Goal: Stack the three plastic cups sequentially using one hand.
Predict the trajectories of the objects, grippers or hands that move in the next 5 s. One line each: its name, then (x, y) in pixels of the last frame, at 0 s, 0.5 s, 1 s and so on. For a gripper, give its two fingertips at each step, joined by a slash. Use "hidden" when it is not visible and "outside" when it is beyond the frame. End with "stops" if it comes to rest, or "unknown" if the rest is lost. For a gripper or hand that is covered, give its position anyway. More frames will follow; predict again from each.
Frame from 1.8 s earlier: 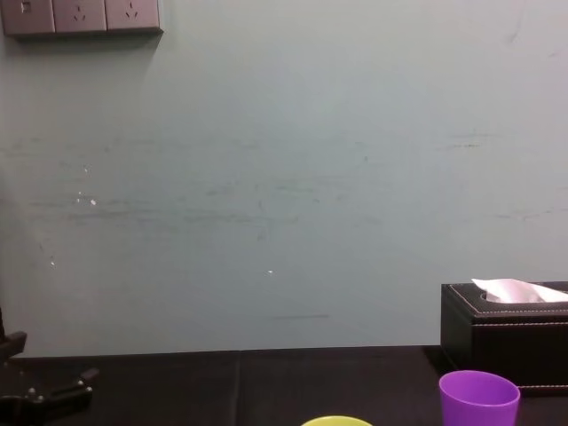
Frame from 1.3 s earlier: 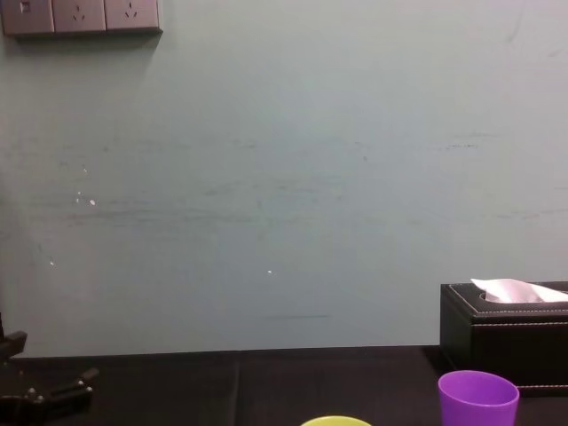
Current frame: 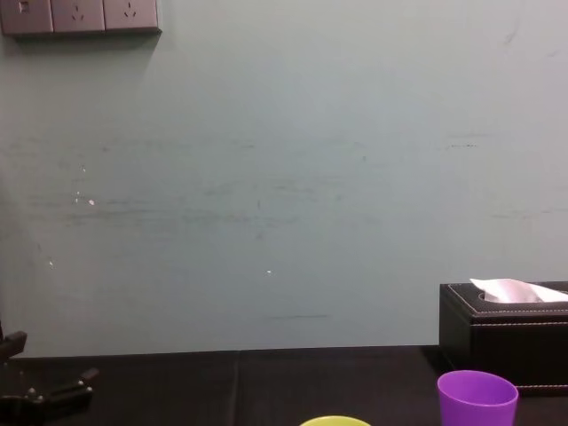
blue plastic cup: hidden hidden hidden hidden hidden hidden hidden hidden hidden (470, 362) (414, 347)
right gripper: outside outside outside outside outside outside outside outside outside (423, 365)/(481, 318) (369, 348)/(426, 302)

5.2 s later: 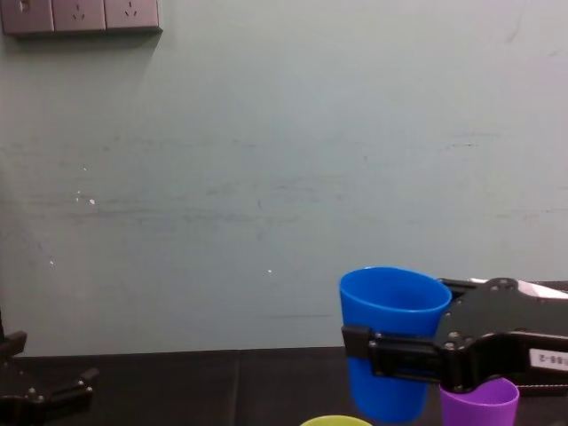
blue plastic cup: (392, 341) (372, 357) (357, 365) (348, 369) (344, 373) (339, 382) (334, 396) (334, 401) (336, 412) (338, 421) (338, 421)
right gripper: (347, 341)/(405, 296) (327, 356)/(384, 312) (313, 367)/(370, 322) (304, 373)/(361, 327) (301, 376)/(357, 331) (297, 389)/(353, 343) (292, 413)/(348, 364) (291, 419)/(347, 371) (288, 421)/(349, 369) (287, 419)/(352, 366) (315, 401)/(379, 351)

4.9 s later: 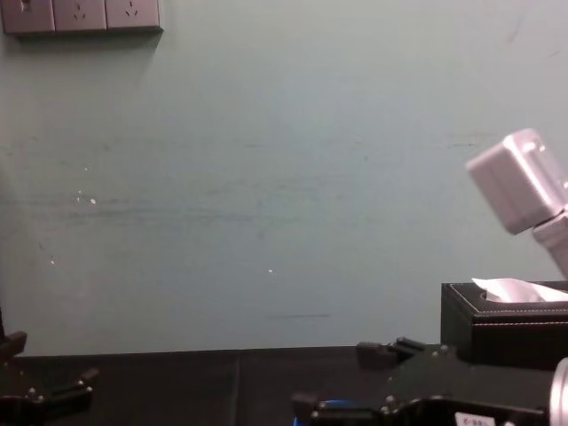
right gripper: (296, 407)/(360, 355) (387, 377)/(452, 334) (461, 375)/(526, 337) (497, 412)/(562, 375) (504, 424)/(566, 408) (499, 424)/(562, 424) (488, 424)/(553, 422) (477, 424)/(542, 415) (466, 424)/(531, 409) (464, 424)/(529, 406) (459, 424)/(524, 404)

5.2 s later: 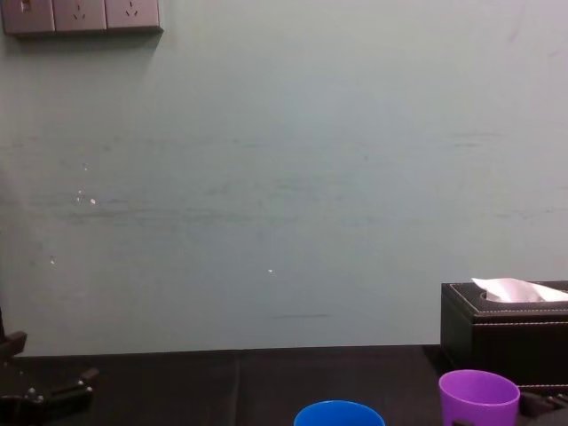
purple plastic cup: (478, 406) (478, 406) (478, 406) (478, 406) (480, 406) (482, 405) (483, 405) (488, 395) (501, 369) (459, 354) (417, 338)
right gripper: (456, 424)/(520, 403) (451, 424)/(514, 402) (446, 424)/(508, 401) (442, 424)/(503, 399) (442, 424)/(499, 398) (445, 424)/(494, 397) (447, 423)/(492, 397) (453, 407)/(499, 380) (465, 371)/(514, 343) (421, 356)/(473, 323) (377, 340)/(432, 304)

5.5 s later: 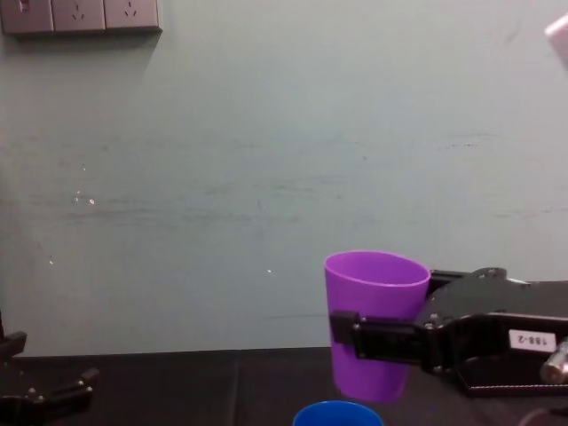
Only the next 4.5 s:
purple plastic cup: (375, 323) (357, 343) (350, 355) (345, 365) (343, 373) (341, 382) (340, 396) (339, 410) (338, 415) (338, 415)
right gripper: (334, 325)/(390, 285) (317, 346)/(374, 303) (311, 360)/(365, 315) (306, 372)/(359, 327) (304, 383)/(356, 337) (303, 391)/(356, 345) (300, 395)/(359, 346) (298, 398)/(362, 347) (329, 379)/(396, 331) (409, 365)/(477, 324)

